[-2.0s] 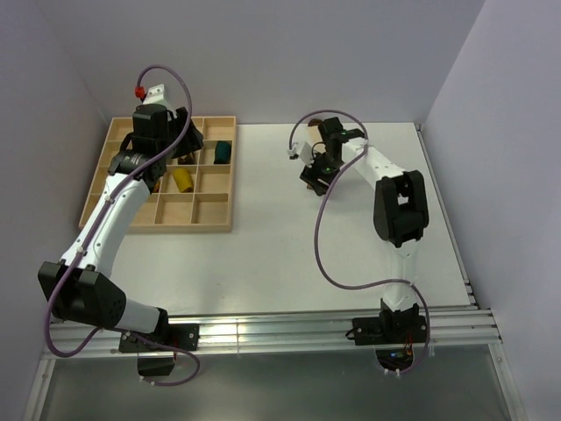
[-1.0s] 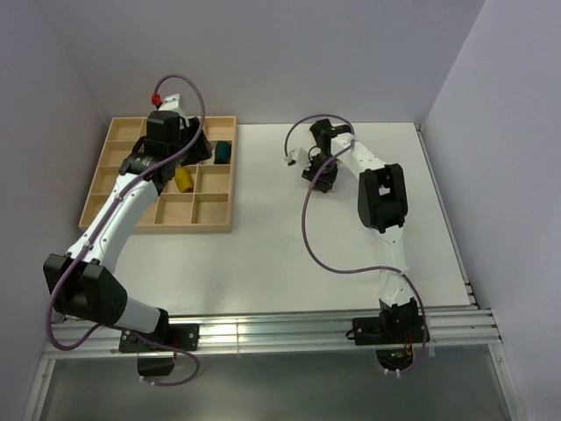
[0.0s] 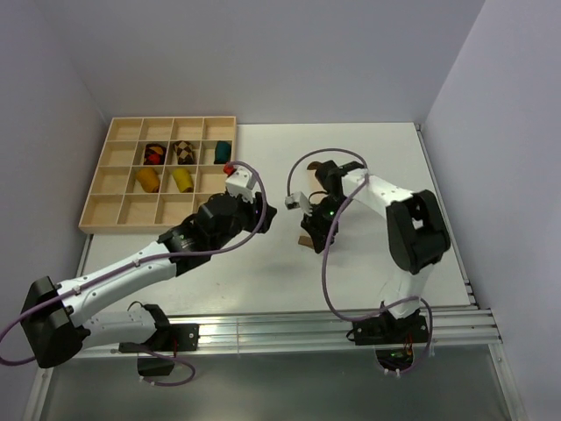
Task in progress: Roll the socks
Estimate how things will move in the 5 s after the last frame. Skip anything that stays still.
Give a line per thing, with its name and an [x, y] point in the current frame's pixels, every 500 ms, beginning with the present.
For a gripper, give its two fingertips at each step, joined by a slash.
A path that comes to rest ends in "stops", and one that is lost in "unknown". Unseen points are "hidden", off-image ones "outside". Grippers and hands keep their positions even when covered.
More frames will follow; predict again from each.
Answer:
beige and brown sock: [316, 204] [319, 197] [320, 195] [314, 203] [305, 218] [301, 228] stops
robot's left gripper: [260, 203]/[275, 208] [255, 186]/[272, 191] [251, 179]/[269, 184] [254, 179]/[272, 185] [251, 173]/[268, 181] [283, 200]/[292, 210] [283, 239]/[291, 246] [289, 247]/[299, 258] [294, 251]/[304, 266] [301, 250]/[307, 265] [306, 253]/[311, 270]
robot's right gripper: [316, 253]/[317, 243] [314, 247]/[320, 233] [313, 239]/[320, 224] [313, 235]/[314, 231] [303, 257]/[304, 255] [308, 260]/[309, 259] [304, 255]/[306, 253] [305, 256]/[307, 254] [308, 255]/[311, 253] [311, 255]/[314, 253] [313, 256]/[315, 253]

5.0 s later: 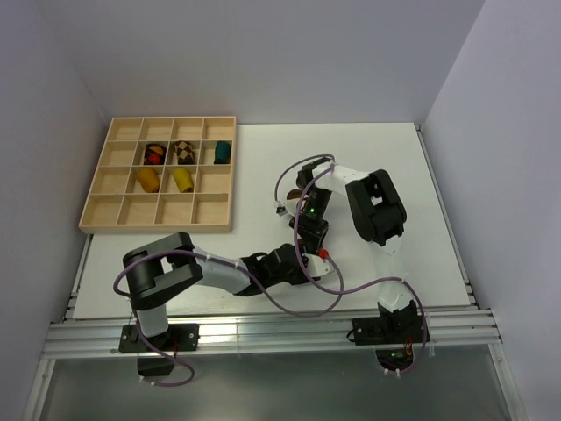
beige and brown sock: [302, 229] [305, 226] [313, 233] [316, 241] [315, 239] [312, 237] [312, 237] [312, 237] [312, 237] [310, 237] [310, 245]
robot's left gripper: [306, 252]/[311, 268] [314, 257]/[314, 258] [316, 262]/[316, 262] [315, 266]/[316, 266] [318, 261]/[318, 261] [316, 255]/[316, 255] [316, 255]/[316, 255] [315, 255]/[316, 255] [314, 256]/[314, 256] [305, 255]/[311, 252] [293, 232]/[298, 228]
robot's right gripper: [313, 256]/[315, 253] [317, 255]/[320, 251] [324, 215]/[332, 209] [338, 211]/[349, 202] [341, 217]/[351, 205] [334, 264]/[335, 244] [322, 266]/[320, 247] [319, 265]/[317, 247] [318, 261]/[316, 249] [316, 258]/[316, 253] [324, 268]/[324, 264]

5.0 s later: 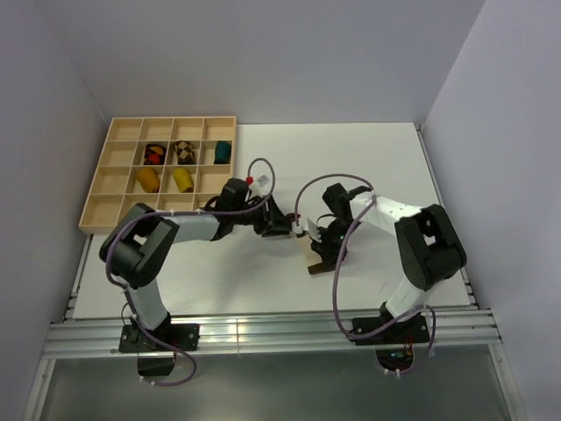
robot's left gripper: [289, 232]/[294, 228] [293, 221]/[304, 227] [309, 253]/[320, 269] [317, 251]/[324, 268] [317, 253]/[324, 269] [321, 257]/[322, 261] [324, 261]/[324, 263] [325, 259]/[326, 260] [315, 255]/[316, 254] [314, 259]/[315, 258] [314, 260]/[315, 259]
robot's right gripper: [325, 267]/[324, 264] [324, 260]/[324, 258] [322, 259]/[323, 258] [322, 259]/[323, 257] [322, 258]/[323, 257] [324, 257]/[325, 256] [327, 232]/[332, 227] [346, 222]/[353, 214] [336, 244]/[340, 229] [325, 269]/[323, 249] [321, 269]/[318, 251]

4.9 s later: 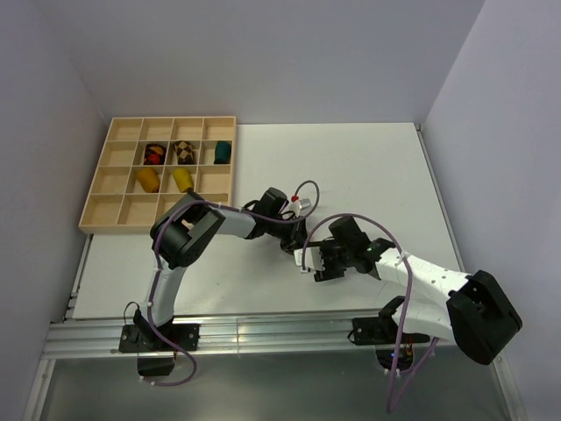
robot's left gripper: [314, 260]/[315, 259] [312, 260]/[313, 260] [305, 237]/[307, 237] [302, 237]/[302, 237] [308, 226]/[308, 226] [308, 216]/[312, 214] [275, 202]/[276, 198] [282, 202]/[292, 207] [308, 240]/[322, 256] [310, 246]/[319, 263] [307, 247]/[315, 264]
robot's right gripper: [321, 270]/[318, 252] [317, 261]/[315, 254] [323, 260]/[321, 254] [328, 264]/[327, 258] [323, 262]/[321, 256] [322, 260]/[321, 255] stops

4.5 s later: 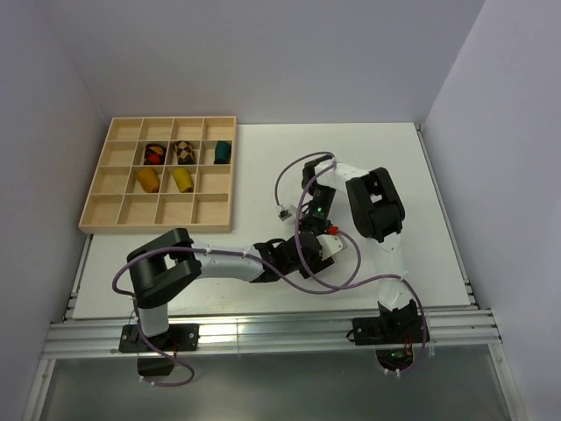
robot's left gripper: [309, 245]/[318, 262] [307, 248]/[315, 264] [312, 255]/[315, 259] [309, 251]/[311, 255] [313, 258]/[315, 260] [309, 262]/[311, 262] [309, 261]/[311, 261] [308, 261]/[311, 260] [300, 247]/[305, 248] [270, 217]/[277, 218] [283, 219]/[296, 228]
robot's right gripper: [320, 257]/[321, 254] [320, 257]/[321, 254] [322, 259]/[324, 256] [321, 234]/[328, 227] [340, 222]/[348, 211] [337, 257]/[340, 234] [322, 265]/[321, 241] [320, 258]/[319, 249] [316, 252]/[316, 246] [316, 251]/[315, 246] [319, 254]/[318, 250]

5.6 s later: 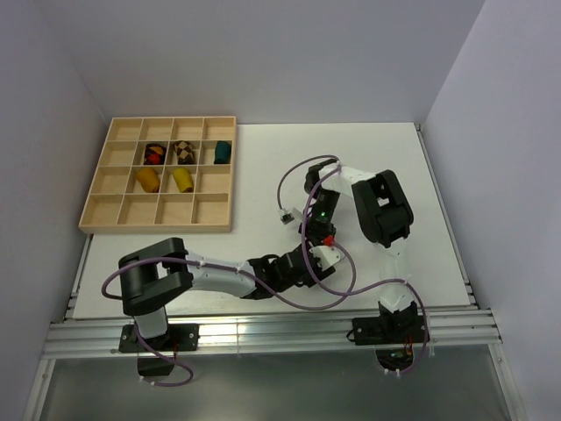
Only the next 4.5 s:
robot's left gripper: [315, 251]/[325, 267] [318, 256]/[325, 271] [316, 253]/[323, 268] [314, 251]/[321, 264] [320, 254]/[323, 262] [322, 248]/[325, 253] [320, 246]/[324, 249] [319, 247]/[322, 249] stops
robot's right gripper: [323, 261]/[323, 258] [323, 260]/[323, 258] [323, 260]/[324, 257] [323, 260]/[324, 257] [326, 256]/[328, 250] [333, 216]/[340, 209] [352, 222]/[362, 210] [343, 249]/[348, 226] [334, 257]/[333, 233] [327, 257]/[324, 234]

